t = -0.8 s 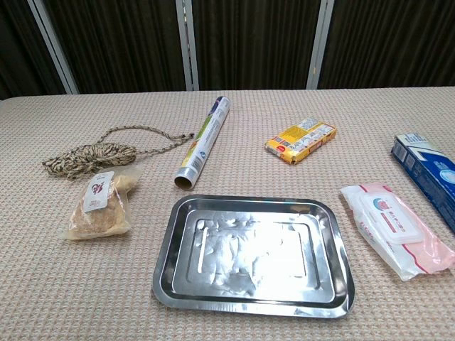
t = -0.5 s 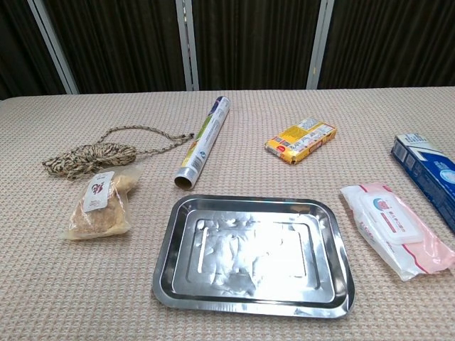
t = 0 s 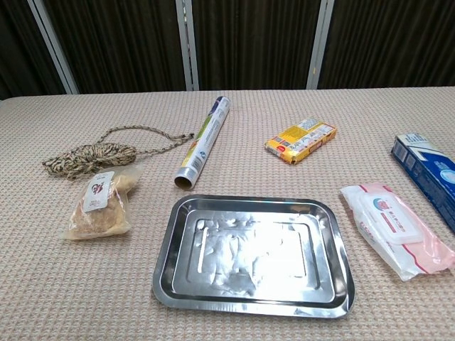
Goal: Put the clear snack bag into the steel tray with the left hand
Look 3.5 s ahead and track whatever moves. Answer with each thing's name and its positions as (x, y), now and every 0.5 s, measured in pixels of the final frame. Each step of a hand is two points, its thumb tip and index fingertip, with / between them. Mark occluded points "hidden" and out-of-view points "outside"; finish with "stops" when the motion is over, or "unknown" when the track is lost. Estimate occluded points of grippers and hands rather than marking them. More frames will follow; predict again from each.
clear snack bag: (103, 204) (103, 204) (103, 204) (107, 203) (104, 184) (131, 177) (200, 220) (232, 246)
left robot hand: outside (0, 210)/(39, 126) (43, 219)/(90, 143) (90, 235)/(134, 172) (111, 211)/(134, 167) (147, 198)/(164, 160) (197, 221)/(235, 143) (137, 205)/(180, 108)

